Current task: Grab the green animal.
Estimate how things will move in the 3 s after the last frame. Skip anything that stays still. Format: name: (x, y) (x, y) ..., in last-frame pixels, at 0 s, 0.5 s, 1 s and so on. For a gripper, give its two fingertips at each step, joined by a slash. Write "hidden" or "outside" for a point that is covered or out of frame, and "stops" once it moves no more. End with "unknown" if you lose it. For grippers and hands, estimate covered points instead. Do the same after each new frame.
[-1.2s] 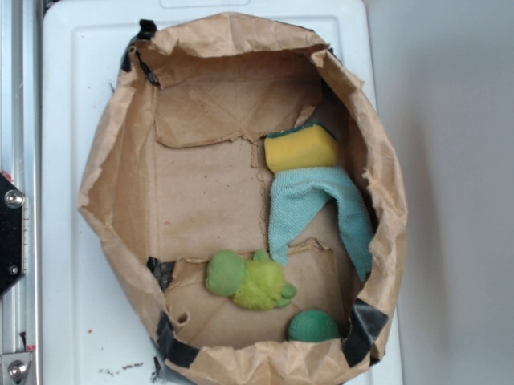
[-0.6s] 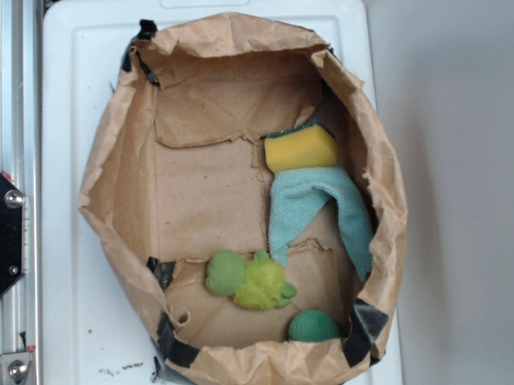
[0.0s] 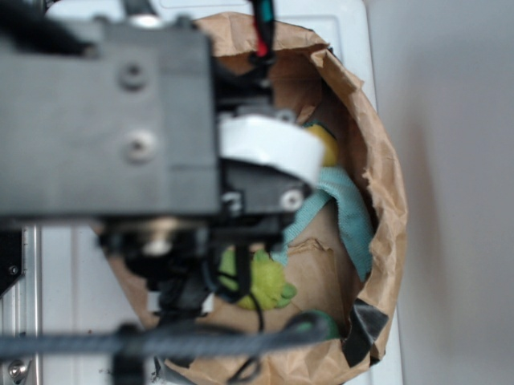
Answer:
green plush turtle: (250, 280) (250, 280) hidden hidden hidden hidden (244, 217)
black robot gripper: (183, 303)/(191, 170) (224, 303)/(230, 190) (237, 318)/(243, 215) (246, 315)/(250, 243) (248, 304)/(251, 261) (243, 276)/(247, 229) (239, 250)/(244, 196)

